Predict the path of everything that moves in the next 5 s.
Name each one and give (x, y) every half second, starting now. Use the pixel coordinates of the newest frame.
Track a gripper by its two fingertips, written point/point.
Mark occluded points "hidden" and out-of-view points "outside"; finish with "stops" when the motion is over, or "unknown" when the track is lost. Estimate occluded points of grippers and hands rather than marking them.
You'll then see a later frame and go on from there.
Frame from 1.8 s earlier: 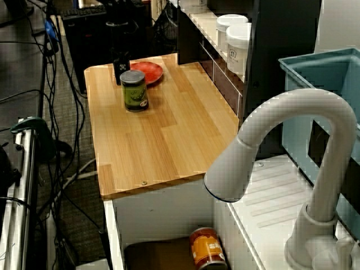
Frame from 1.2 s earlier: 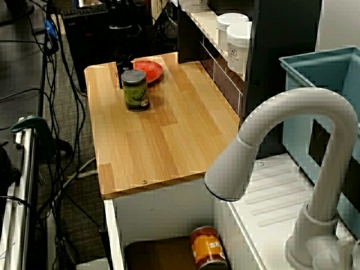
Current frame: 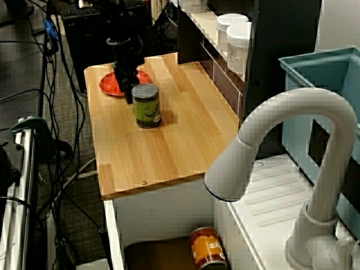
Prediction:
green can: (147, 106) (147, 106) (147, 106) (147, 108) (150, 111) (153, 114) (153, 114) (153, 114) (149, 118) (143, 125) (144, 126)
black robot gripper: (134, 102)/(127, 91) (138, 98)/(131, 87) (140, 97)/(133, 87) (136, 100)/(128, 89) (125, 103)/(119, 91) (120, 102)/(115, 91) (138, 86)/(130, 77) (157, 88)/(148, 80) (172, 103)/(161, 94) (174, 108)/(164, 95) (159, 100)/(149, 89)

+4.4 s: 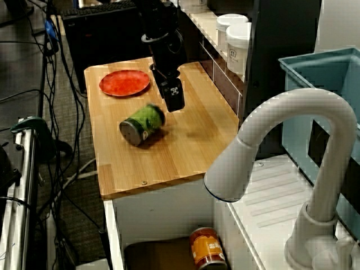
green can: (142, 124) (144, 126) (144, 127) (143, 126) (145, 127) (142, 127) (142, 127) (140, 104) (138, 82) (142, 61) (148, 43)
black robot gripper: (177, 109)/(167, 96) (162, 101)/(152, 90) (149, 101)/(137, 91) (141, 112)/(125, 101) (145, 117)/(128, 108) (149, 127)/(130, 116) (152, 131)/(132, 120) (149, 109)/(130, 99) (147, 86)/(128, 77) (149, 65)/(133, 57) (154, 46)/(141, 38)

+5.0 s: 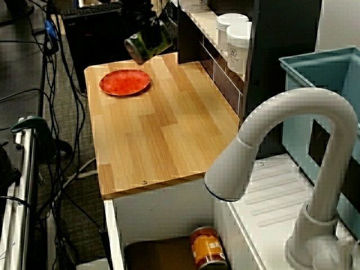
green can: (148, 43) (158, 21) (165, 7) (170, 5) (174, 2) (174, 0) (178, 0) (188, 0) (187, 2) stops
black robot gripper: (154, 46)/(141, 38) (164, 23)/(151, 18) (170, 9)/(156, 6) outside outside outside outside outside outside outside (193, 2)/(184, 3)

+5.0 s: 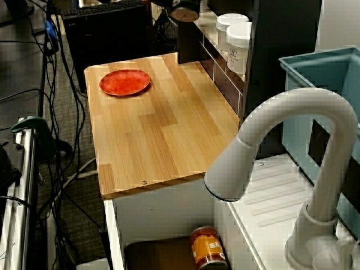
green can: (186, 3) (180, 8) (174, 13) (161, 19) (155, 26) (155, 33) (155, 40) (154, 46) (157, 43) (160, 37) (160, 37)
black robot gripper: (193, 2)/(184, 3) (188, 6)/(179, 7) (182, 10)/(174, 12) (169, 16)/(161, 18) (162, 26)/(154, 26) (161, 34)/(154, 32) (160, 43)/(153, 39) (159, 51)/(153, 45) (161, 49)/(155, 43) (164, 44)/(158, 38) (163, 44)/(159, 38)

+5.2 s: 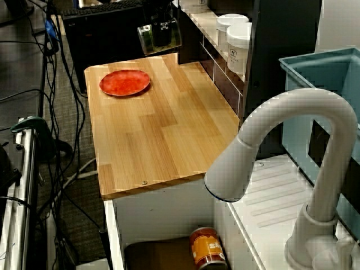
green can: (159, 37) (147, 49) (133, 71) (136, 90) (136, 94) (134, 85) (131, 70) (123, 63) (122, 59) (121, 67) (120, 76)
red plate: (124, 83) (124, 83) (124, 83) (124, 83) (124, 83) (124, 83) (124, 83) (127, 75) (145, 53) (149, 58) (153, 63)
black robot gripper: (163, 45)/(159, 38) (149, 56)/(147, 48) (133, 80)/(132, 71) (137, 99)/(135, 89) (138, 102)/(136, 92) (136, 94)/(134, 84) (132, 79)/(130, 70) (125, 71)/(123, 63) (124, 68)/(122, 60) (122, 77)/(121, 68) (120, 86)/(120, 76)

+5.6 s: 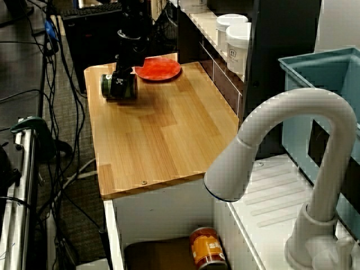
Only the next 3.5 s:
green can: (119, 87) (121, 82) (117, 79) (113, 76) (116, 89) (124, 109) (140, 142) (134, 166)
black robot gripper: (117, 97)/(119, 86) (120, 92)/(120, 82) (119, 89)/(116, 78) (115, 86)/(112, 75) (116, 100)/(116, 87) (122, 123)/(124, 107) (138, 161)/(143, 138) (128, 187)/(139, 163)

